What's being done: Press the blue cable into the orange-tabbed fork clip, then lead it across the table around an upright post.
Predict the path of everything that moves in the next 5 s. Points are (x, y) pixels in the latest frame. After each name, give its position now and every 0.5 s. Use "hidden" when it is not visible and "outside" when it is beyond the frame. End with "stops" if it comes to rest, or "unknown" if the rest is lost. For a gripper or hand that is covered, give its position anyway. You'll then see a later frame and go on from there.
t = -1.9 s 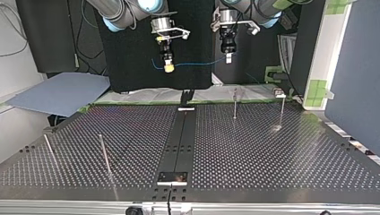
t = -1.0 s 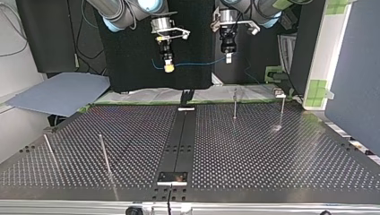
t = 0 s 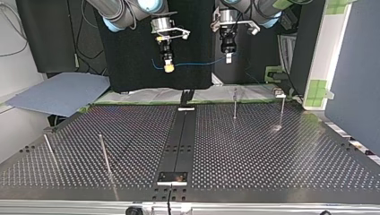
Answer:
robot's left gripper: (229, 62) (229, 62) (229, 62) (229, 62) (228, 62) (227, 61) (227, 61) (227, 61) (231, 55) (233, 57) (238, 63)
robot's right gripper: (170, 68) (170, 68) (170, 68) (170, 68) (170, 68) (170, 68) (174, 61) (173, 51) (172, 61) (178, 69) (181, 74)

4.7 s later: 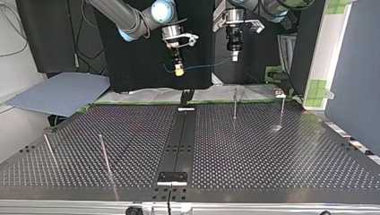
blue cable: (221, 63) (219, 67) (217, 71) (217, 76) (217, 81) (215, 86) (214, 90) stops
robot's left gripper: (235, 60) (240, 67) (241, 74) (245, 75) (243, 83) (244, 88) (244, 93) (246, 100) (250, 101) (251, 95) (253, 89)
robot's right gripper: (180, 71) (179, 73) (175, 72) (176, 79) (176, 85) (172, 87) (170, 88) (167, 93) (164, 96) stops

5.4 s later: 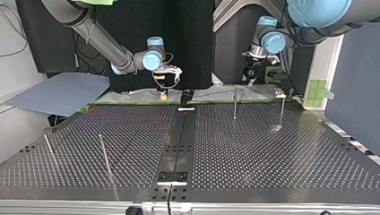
robot's left gripper: (248, 83) (238, 76) (229, 81) (231, 80) (238, 81) (244, 82) (238, 82) (237, 83) (237, 85) (233, 83) (221, 86)

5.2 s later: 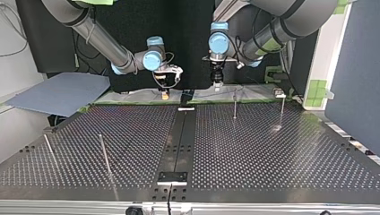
blue cable: (214, 94) (214, 95) (215, 97) (215, 97) (215, 96) (214, 98) (212, 103) (210, 109) (207, 125) (197, 144) (183, 156)
robot's left gripper: (217, 88) (218, 96) (217, 100) (219, 101) (221, 100) (219, 102) (215, 104) (215, 110) (217, 129) (218, 152) (203, 165)
robot's right gripper: (166, 95) (167, 95) (167, 95) (167, 94) (166, 94) (163, 99) (160, 108) (155, 117) (146, 127) (126, 143) (90, 151)

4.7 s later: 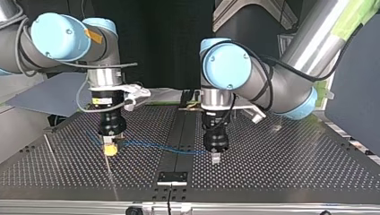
blue cable: (193, 152) (177, 159) (164, 159) (157, 151) (151, 150) (147, 151) (142, 154) (142, 152) (146, 147) (151, 142) (154, 140)
robot's left gripper: (216, 162) (199, 172) (168, 169) (149, 163) (137, 162) (126, 166) (122, 172) (127, 166) (136, 159) (138, 154) (142, 148)
robot's right gripper: (114, 146) (82, 152) (67, 153) (63, 154) (51, 155) (47, 154) (33, 158) (32, 160) (36, 158) (49, 151) (71, 135)

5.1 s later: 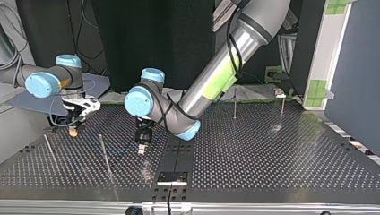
blue cable: (154, 140) (153, 139) (151, 140) (149, 141) (148, 141) (148, 141) (148, 140) (149, 135) (150, 129) (150, 128) (151, 126)
robot's left gripper: (142, 148) (139, 147) (139, 146) (141, 147) (141, 147) (141, 146) (140, 145) (141, 139) (143, 132) (145, 127) (147, 126)
robot's right gripper: (77, 130) (94, 110) (97, 99) (95, 92) (98, 86) (102, 82) (101, 84) stops

